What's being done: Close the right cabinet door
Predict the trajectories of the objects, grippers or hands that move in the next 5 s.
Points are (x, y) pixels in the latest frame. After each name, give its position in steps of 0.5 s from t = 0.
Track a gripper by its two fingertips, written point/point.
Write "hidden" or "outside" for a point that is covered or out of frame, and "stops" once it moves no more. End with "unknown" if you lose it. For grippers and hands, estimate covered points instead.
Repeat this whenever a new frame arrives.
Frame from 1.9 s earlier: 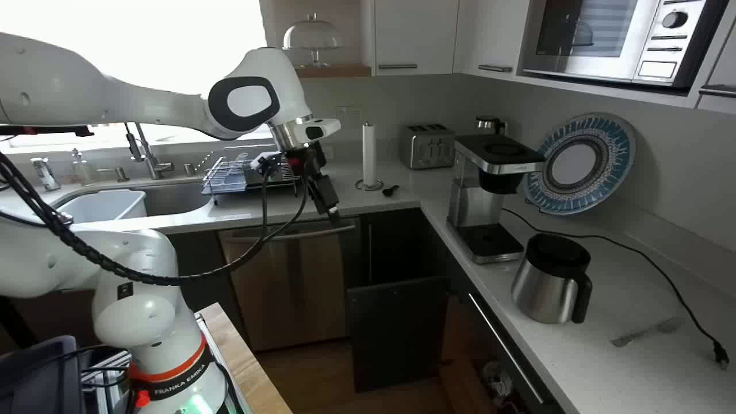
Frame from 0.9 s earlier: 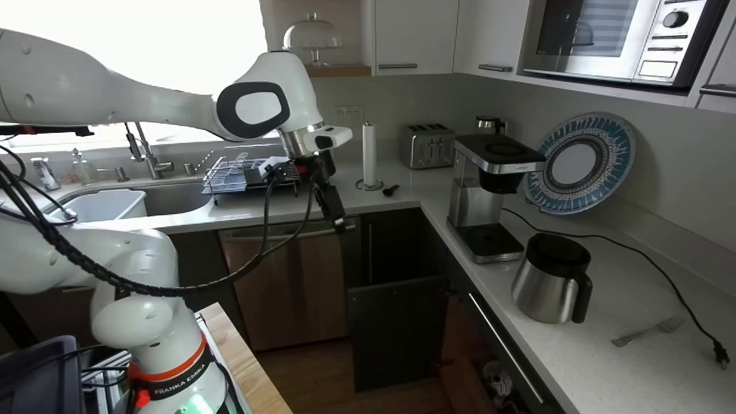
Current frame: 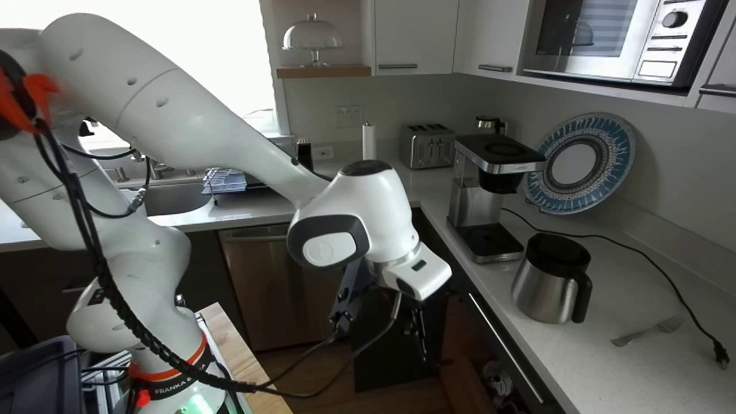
gripper: (425, 366)/(424, 326) outside/(475, 408) outside outside outside outside outside outside outside outside outside

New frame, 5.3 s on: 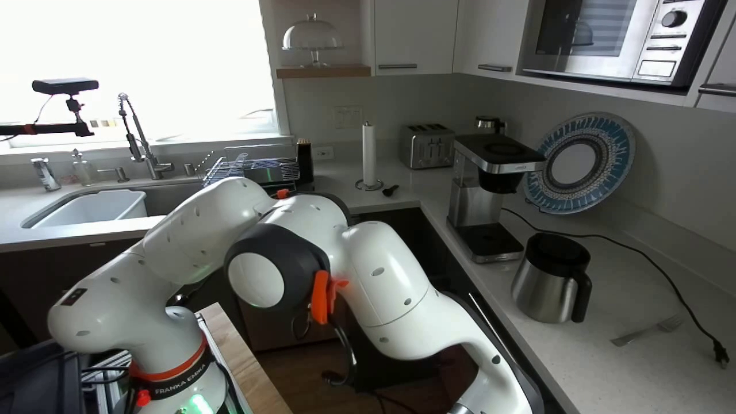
gripper: outside outside outside outside outside outside outside outside outside outside outside/(435, 413)

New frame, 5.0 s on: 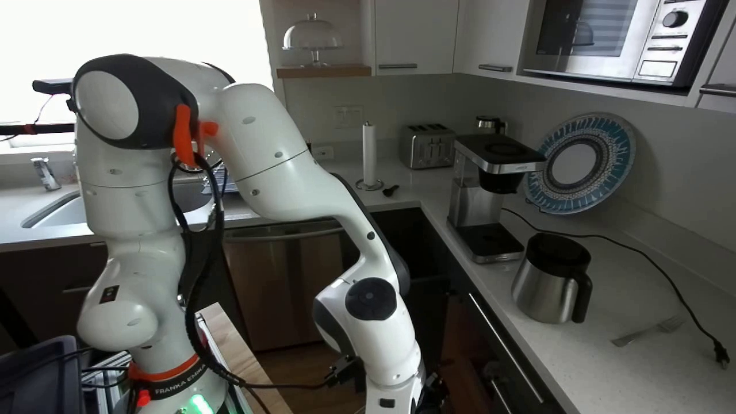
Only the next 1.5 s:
gripper: outside/(435, 413) outside/(433, 408) outside/(412, 382) (405, 412)/(408, 363)

